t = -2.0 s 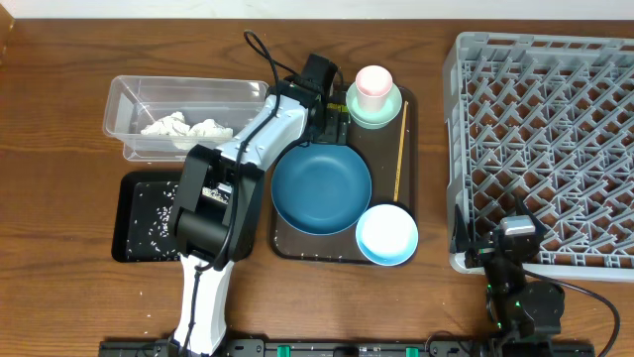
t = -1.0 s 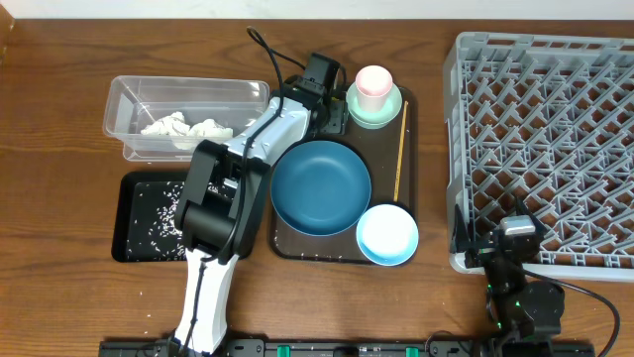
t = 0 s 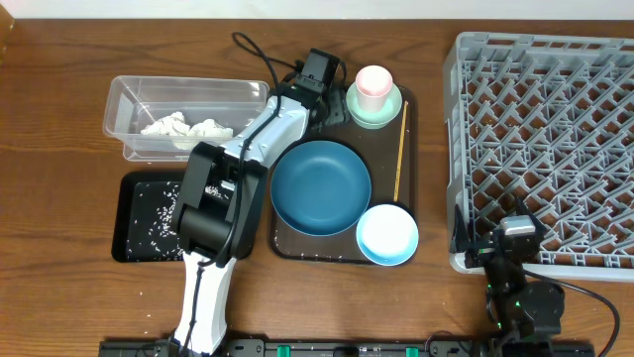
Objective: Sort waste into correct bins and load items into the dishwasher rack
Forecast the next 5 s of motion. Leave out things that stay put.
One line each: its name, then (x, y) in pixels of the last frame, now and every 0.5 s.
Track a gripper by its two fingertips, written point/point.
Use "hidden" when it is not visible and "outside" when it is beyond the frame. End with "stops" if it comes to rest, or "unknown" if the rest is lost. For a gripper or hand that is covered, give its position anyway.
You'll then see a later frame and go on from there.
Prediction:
yellow snack wrapper: hidden hidden (327, 100) (327, 100) (327, 99) (327, 97) (329, 94) (331, 91) stops
robot's left gripper: (314, 113)/(342, 106) (314, 107)/(337, 85) (311, 103)/(326, 79) (316, 109)/(330, 84) (318, 111)/(330, 86) (319, 108)/(335, 85) (320, 99)/(329, 86) (323, 95)/(324, 94) (323, 100)/(323, 100) (319, 68)/(335, 58) (323, 24)/(325, 24)

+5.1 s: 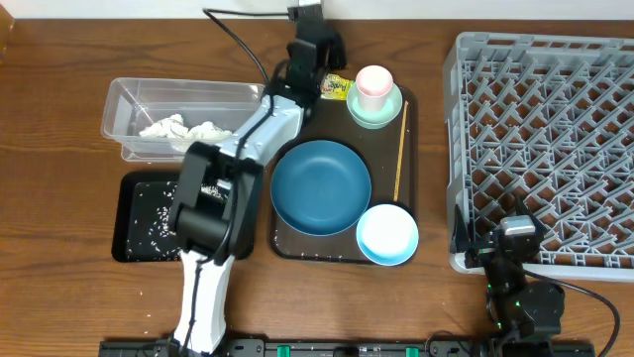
yellow snack wrapper: (331, 86) (326, 86) (320, 86) (315, 86) stops
pink cup: (373, 87) (374, 87) (375, 87) (375, 87) (381, 89) (387, 91) stops
mint green bowl: (373, 105) (375, 105) (376, 104) (377, 104) (383, 106) (389, 108) stops
robot's left gripper: (322, 33)/(326, 33) (320, 72)/(325, 72) (325, 90)/(328, 90) (324, 95)/(350, 95) (324, 88)/(351, 88) (334, 89)/(362, 96) (333, 89)/(362, 96) (330, 94)/(357, 101) (324, 90)/(351, 99) (331, 89)/(359, 99) (336, 93)/(352, 98)

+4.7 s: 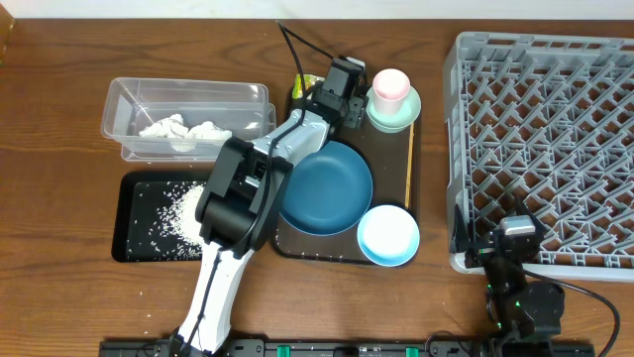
yellow snack wrapper: (316, 88) (312, 89) (313, 88) (335, 108) (340, 113) hidden hidden hidden (326, 103) (317, 83) (308, 62)
robot's left gripper: (331, 92)/(359, 101) (341, 95)/(346, 96) (346, 97)/(347, 97) (347, 78)/(348, 79) (336, 65)/(356, 71) (329, 105)/(354, 114) (339, 112)/(365, 124) (337, 115)/(362, 127) (349, 117)/(354, 121) (348, 112)/(349, 112) (340, 79)/(340, 79)

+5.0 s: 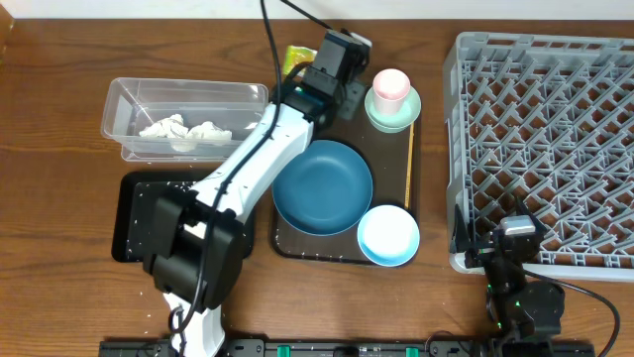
yellow snack wrapper: (308, 62) (263, 95) (243, 118) stops
robot's left gripper: (340, 79)/(340, 79) (244, 69)/(245, 69) (204, 75)/(228, 72) (196, 92)/(227, 83) (156, 170)/(193, 150) (94, 223)/(136, 176) (52, 244)/(75, 184) (52, 252)/(71, 197) stops
robot's right gripper: (457, 206)/(513, 199) (457, 206)/(513, 199) (457, 206)/(513, 199) (457, 206)/(513, 199) (457, 206)/(513, 199) (457, 206)/(513, 199) (458, 205)/(514, 198) (442, 238)/(479, 197) (445, 191)/(473, 165) (327, 165)/(364, 131) (267, 233)/(294, 190)

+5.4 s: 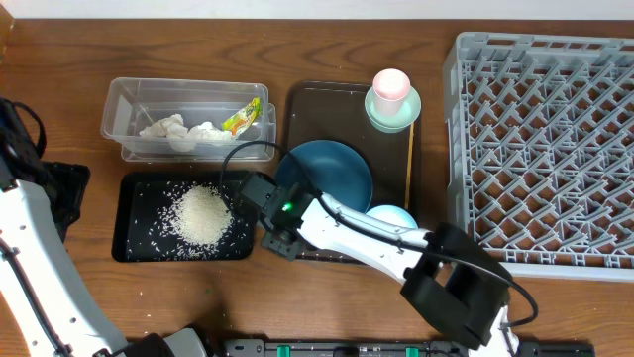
large dark blue plate: (322, 187) (318, 184) (323, 133) (490, 97) (567, 108) (580, 126) (590, 129) (587, 131) (596, 136) (601, 160) (596, 187)
robot's right gripper: (280, 245)/(292, 221) (291, 225)/(291, 225) (293, 170)/(293, 170) (504, 69)/(504, 69) (572, 97)/(572, 97) (610, 124)/(610, 124) (607, 125)/(607, 125) (587, 121)/(587, 121) (593, 123)/(593, 125) (619, 133)/(626, 149) (616, 106)/outside

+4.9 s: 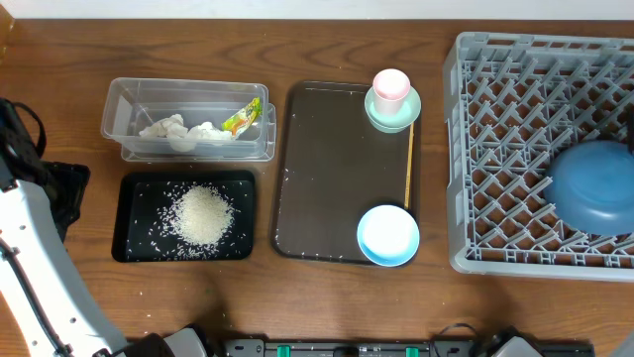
small light blue bowl: (388, 235) (388, 235) (388, 235) (388, 235) (388, 235) (388, 235) (387, 235) (389, 237) (392, 208) (462, 127) (563, 77)
robot's right gripper: (629, 107)/outside (550, 114)/(584, 131) (361, 163)/(403, 146) (327, 230)/(359, 213) (339, 246)/(369, 234) (356, 251)/(362, 249) (352, 224)/(356, 223) (348, 254)/(372, 245) (354, 237)/(354, 237) (450, 108)/(450, 108) (581, 78)/(581, 78)

